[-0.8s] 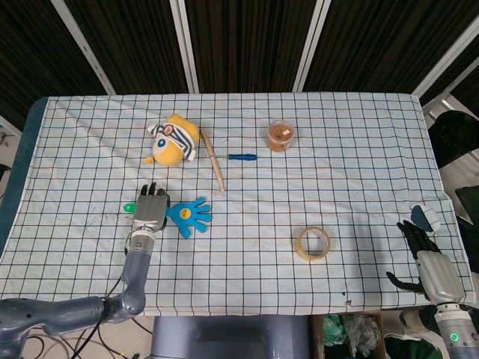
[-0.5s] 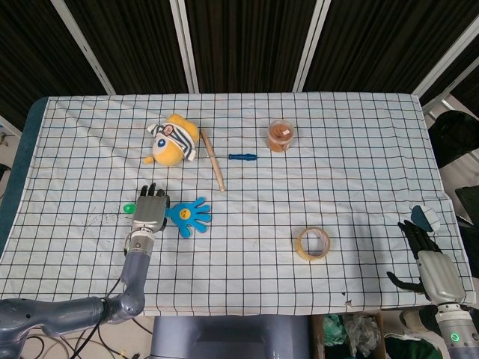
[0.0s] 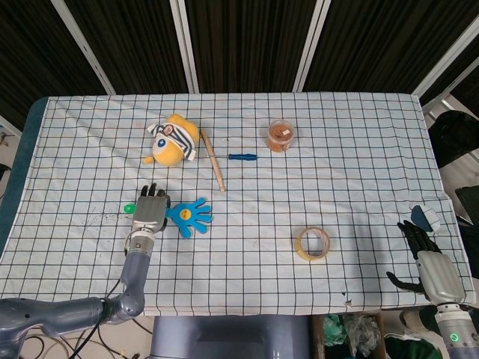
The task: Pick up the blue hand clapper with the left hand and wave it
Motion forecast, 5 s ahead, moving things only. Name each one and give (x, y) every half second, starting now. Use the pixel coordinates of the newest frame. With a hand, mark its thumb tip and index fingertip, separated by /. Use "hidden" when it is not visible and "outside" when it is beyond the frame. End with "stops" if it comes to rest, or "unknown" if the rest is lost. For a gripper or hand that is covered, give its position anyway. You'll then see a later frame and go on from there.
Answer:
blue hand clapper with green handle: (173, 213) (173, 213) (182, 204) (190, 198) (193, 207) (169, 209) (140, 205) (129, 201) (140, 201) (139, 197) (127, 203)
left robot hand: (165, 213)/(162, 190) (165, 213)/(162, 190) (175, 211)/(173, 193) (182, 209)/(184, 196) (182, 209)/(189, 199) (160, 214)/(166, 200) (133, 212)/(137, 198) (122, 207)/(124, 195) (136, 210)/(139, 192) (133, 207)/(136, 190) (119, 209)/(121, 197)

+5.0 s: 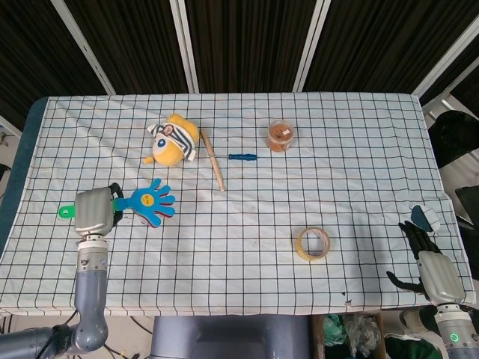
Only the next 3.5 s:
blue hand clapper with green handle: (127, 203) (152, 194) (139, 197) (135, 198) (159, 196) (175, 207) (175, 223) (175, 230)
left robot hand: (119, 209)/(121, 197) (147, 203)/(151, 187) (133, 205)/(137, 190) (127, 205)/(131, 191) (152, 206)/(157, 190) (165, 214)/(171, 201) (168, 229)/(171, 195) (159, 235)/(157, 184)

